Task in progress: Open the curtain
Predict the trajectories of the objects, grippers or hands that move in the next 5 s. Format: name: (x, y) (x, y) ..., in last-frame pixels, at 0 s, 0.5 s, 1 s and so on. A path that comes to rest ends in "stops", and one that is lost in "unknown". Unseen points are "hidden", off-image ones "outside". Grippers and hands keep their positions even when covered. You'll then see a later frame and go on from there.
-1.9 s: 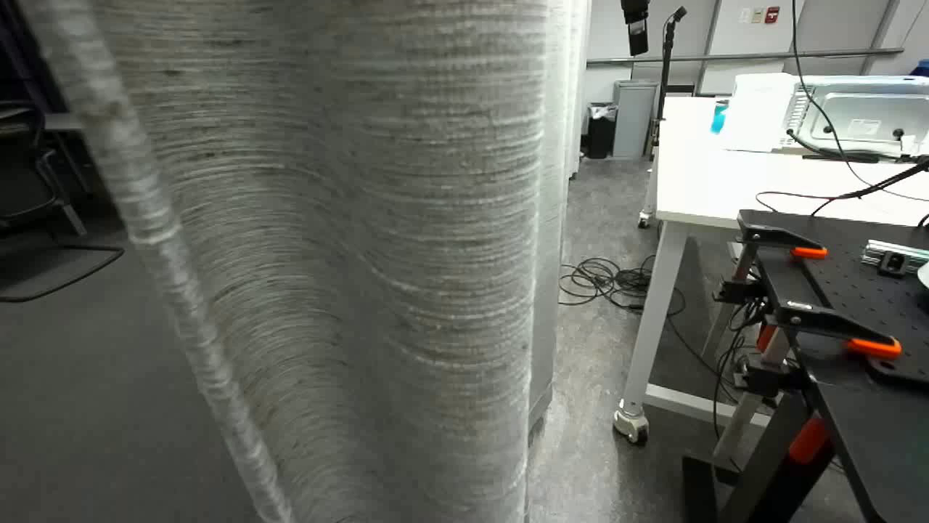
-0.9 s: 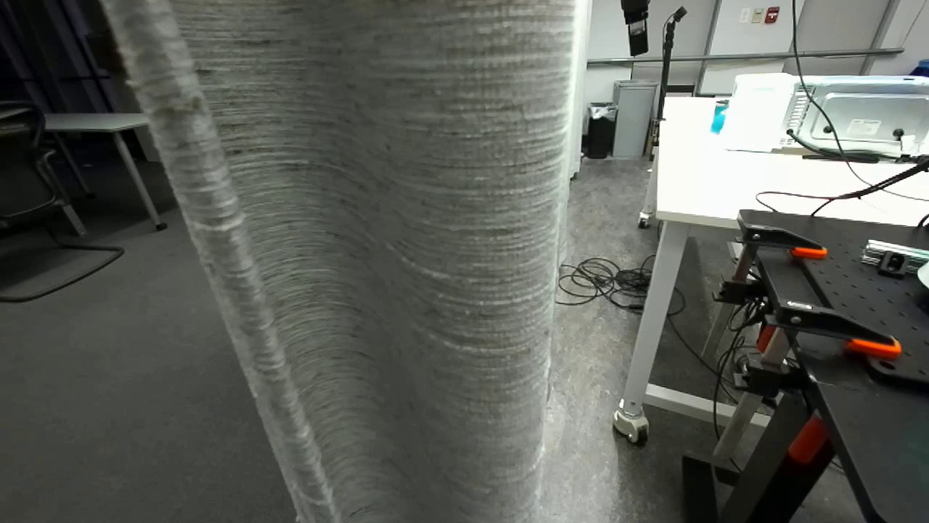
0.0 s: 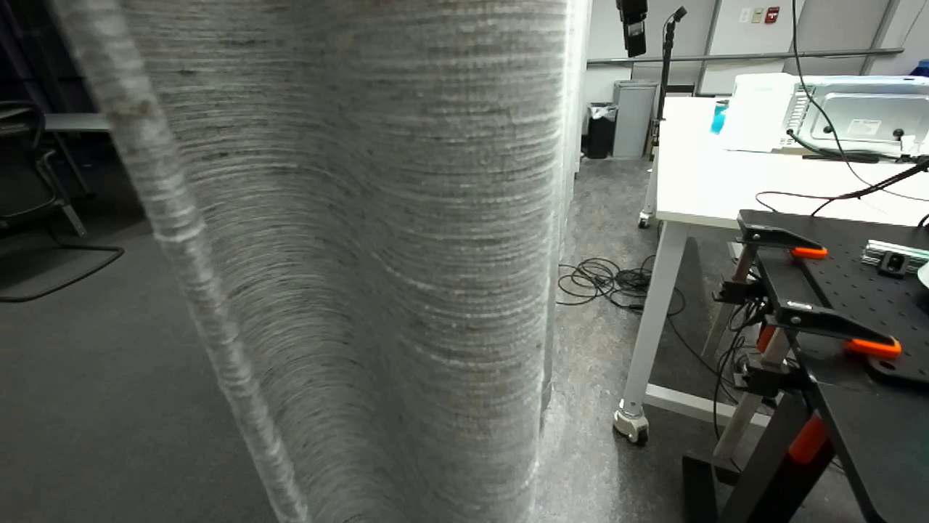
grey curtain: (366, 241) (377, 243) (380, 244) (381, 244) (381, 243) (381, 242) (380, 242) (378, 241) (394, 239) (424, 234) (455, 229)

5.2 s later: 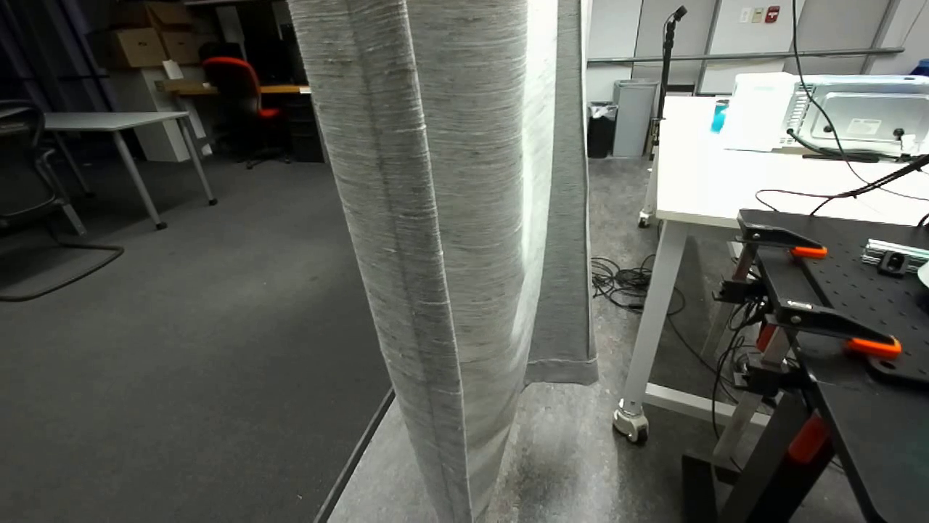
grey curtain: (467, 227) (535, 213) (569, 207) (580, 198) (586, 192) (588, 196) (569, 217) (463, 236) (357, 254) (351, 254) (383, 247)

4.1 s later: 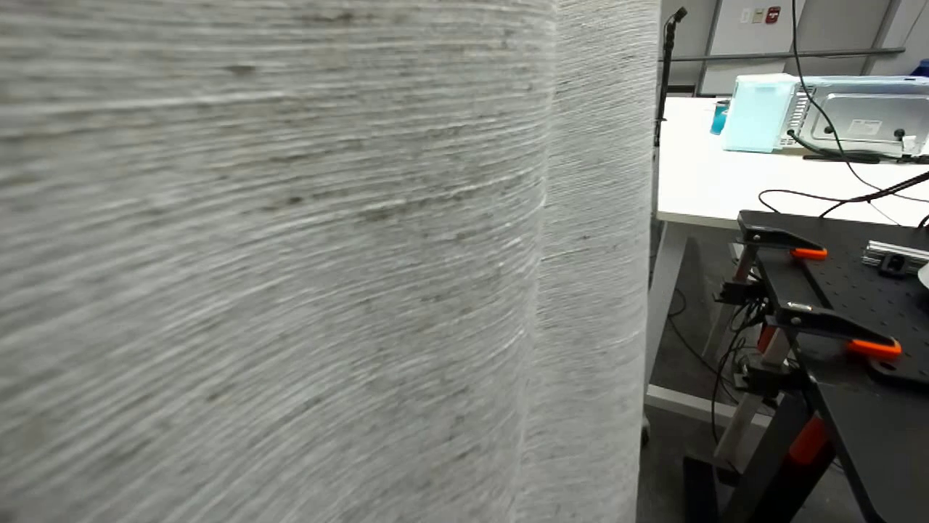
grey curtain: (328, 259) (360, 252) (391, 246) (420, 240) (409, 240) (415, 240) (465, 238) (466, 238) (443, 240) (415, 240) (409, 241)

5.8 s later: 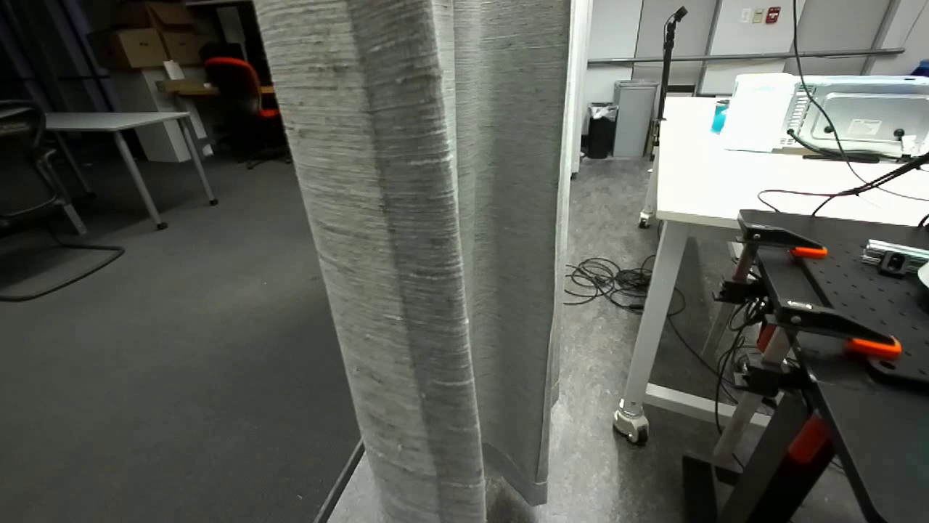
grey curtain: (436, 243) (462, 234) (489, 225) (518, 216) (555, 206) (557, 195) (568, 191) (578, 189) (581, 188) (582, 183) (583, 177)

